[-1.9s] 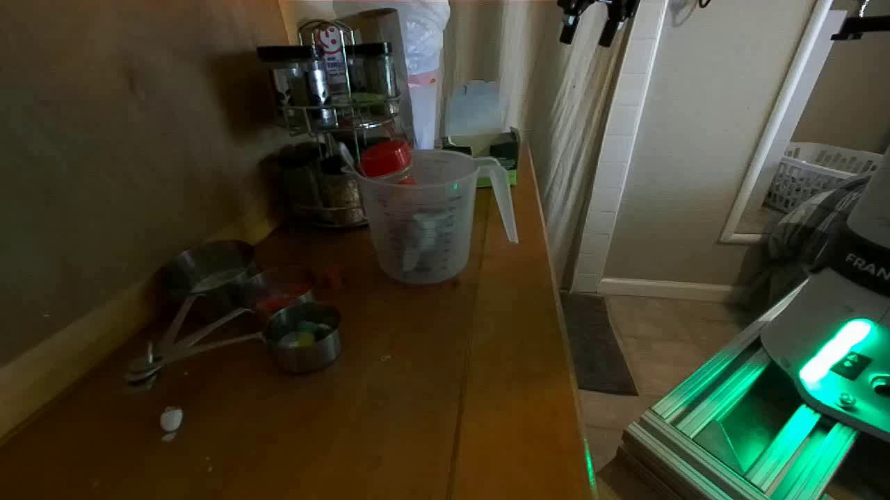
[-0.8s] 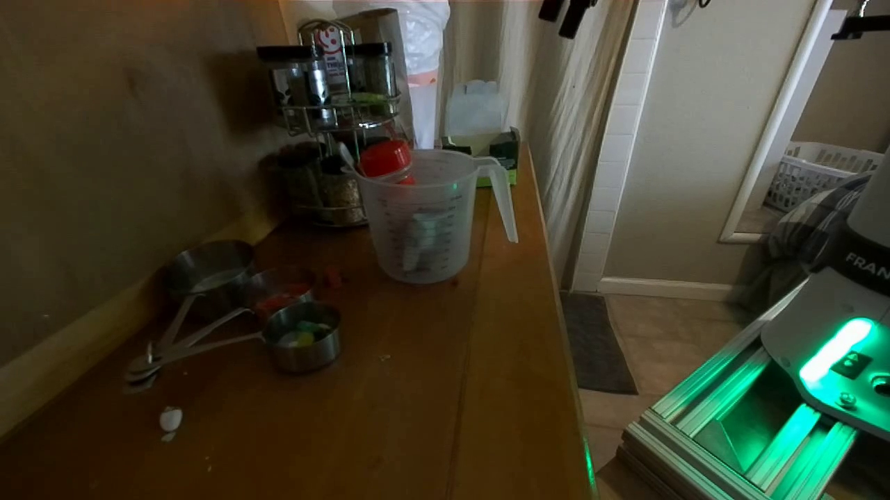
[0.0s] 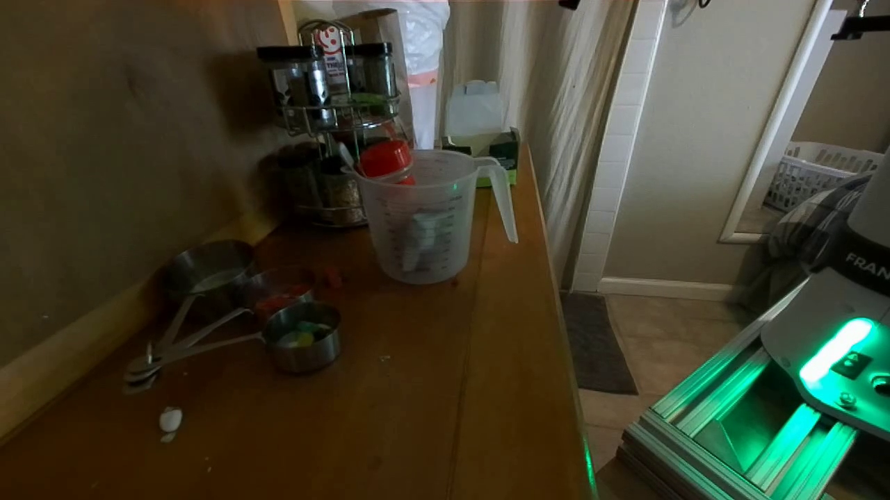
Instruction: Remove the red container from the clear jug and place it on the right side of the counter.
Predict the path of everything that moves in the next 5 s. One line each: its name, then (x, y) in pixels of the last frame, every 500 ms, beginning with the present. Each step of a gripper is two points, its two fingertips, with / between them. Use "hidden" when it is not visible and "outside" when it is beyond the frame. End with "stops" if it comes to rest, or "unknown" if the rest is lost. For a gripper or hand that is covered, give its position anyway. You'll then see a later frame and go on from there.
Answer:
gripper: (567, 6)/outside (505, 4)/outside (459, 62)/(474, 66) (446, 88)/(460, 97) (402, 131)/(405, 147) (384, 139)/(379, 155) (386, 153)/(381, 169) (377, 158)/(375, 166) (371, 145)/(370, 152) (400, 134)/(396, 149) (427, 137)/(426, 151)

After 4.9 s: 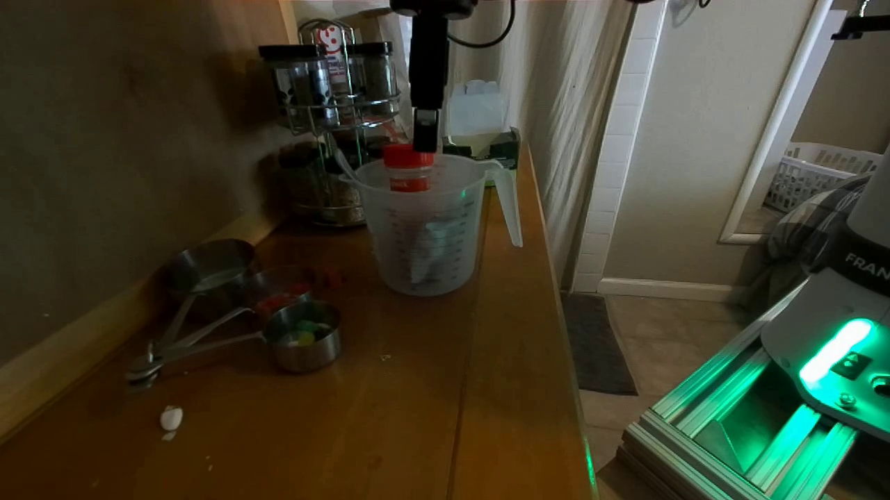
red-capped pepper container: (413, 208) (412, 208) (408, 208) (404, 209) (401, 211) (397, 213) (387, 214) (377, 216) (370, 217) (368, 217) (359, 197)
clear plastic measuring jug: (427, 224) (427, 224) (427, 224) (426, 224) (425, 224) (422, 224) (409, 224) (397, 225) (388, 225) (383, 225) (380, 225)
gripper: (426, 136)/(425, 151) (427, 137)/(426, 152) (425, 144)/(425, 159) (422, 156)/(422, 163) (411, 149)/(412, 164) (395, 158)/(397, 179) (389, 183)/(390, 194) (375, 177)/(373, 194) (354, 159)/(345, 183) (347, 172)/(340, 189) (343, 160)/(336, 176)

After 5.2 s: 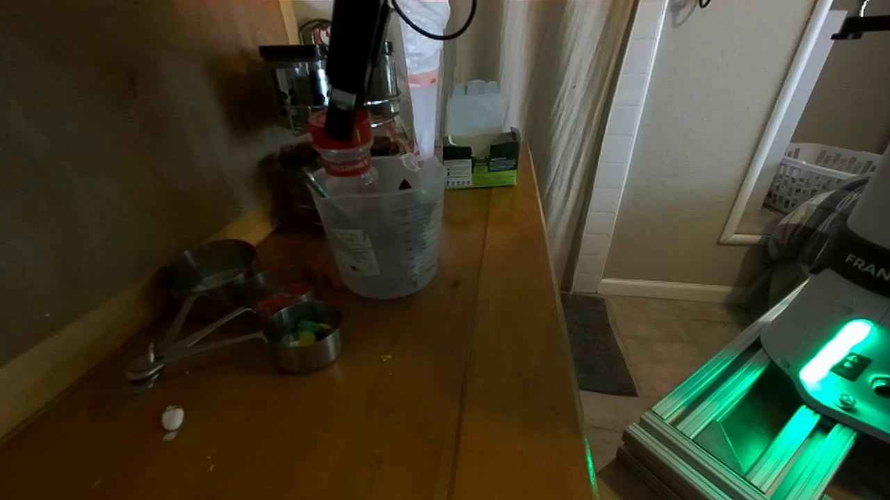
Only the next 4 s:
red-capped pepper container: (355, 182) (385, 86) (431, 46) (458, 65) (466, 90) (479, 132) (463, 141) (454, 148) (457, 163)
gripper: (347, 128)/(339, 139) (397, 31)/(387, 16) outside (467, 15)/(448, 16) (474, 47)/(455, 49) (488, 95)/(469, 98) (475, 106)/(451, 101) (466, 115)/(442, 112) (468, 127)/(441, 125)

